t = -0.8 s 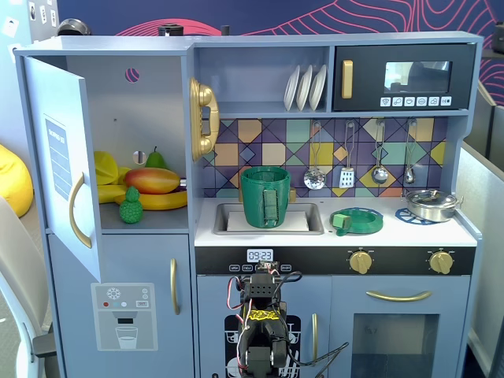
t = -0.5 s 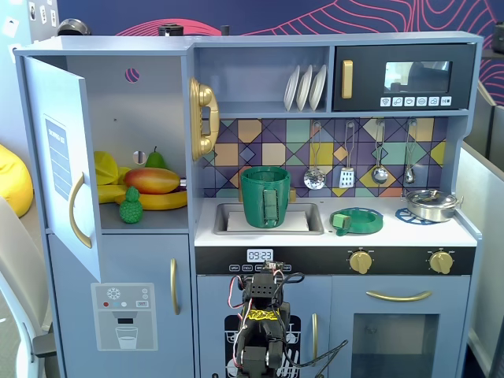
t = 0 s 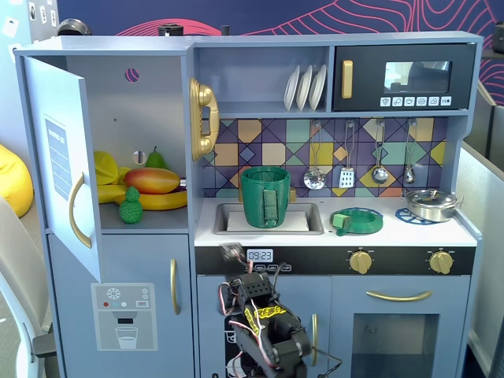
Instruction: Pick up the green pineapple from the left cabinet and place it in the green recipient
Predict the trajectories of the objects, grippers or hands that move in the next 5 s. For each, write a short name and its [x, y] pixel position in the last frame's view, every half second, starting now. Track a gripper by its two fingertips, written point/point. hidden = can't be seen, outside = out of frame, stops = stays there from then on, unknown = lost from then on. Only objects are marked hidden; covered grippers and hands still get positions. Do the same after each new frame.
green toy pineapple: [131, 206] [131, 206] [131, 206] [131, 206] [131, 206] [131, 206] [131, 206] [137, 206] [154, 199] [173, 190] hidden
gripper: [231, 308]/[231, 308] [177, 233]/[178, 237] [167, 205]/[168, 232] [158, 196]/[157, 232] [150, 196]/[152, 230] [143, 190]/[145, 223] [140, 191]/[142, 219] [134, 194]/[136, 201] [144, 197]/[148, 204] [189, 174]/[193, 181] [248, 150]/[250, 157]

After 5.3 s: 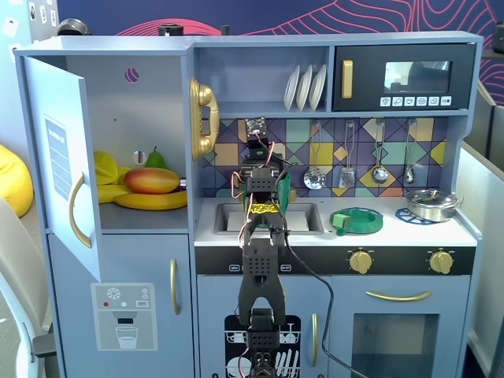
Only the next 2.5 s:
gripper: [264, 145]/[266, 152] [266, 149]/[269, 177] [259, 167]/[262, 197] [265, 243]/[264, 274] [267, 325]/[264, 345] [266, 342]/[266, 342]

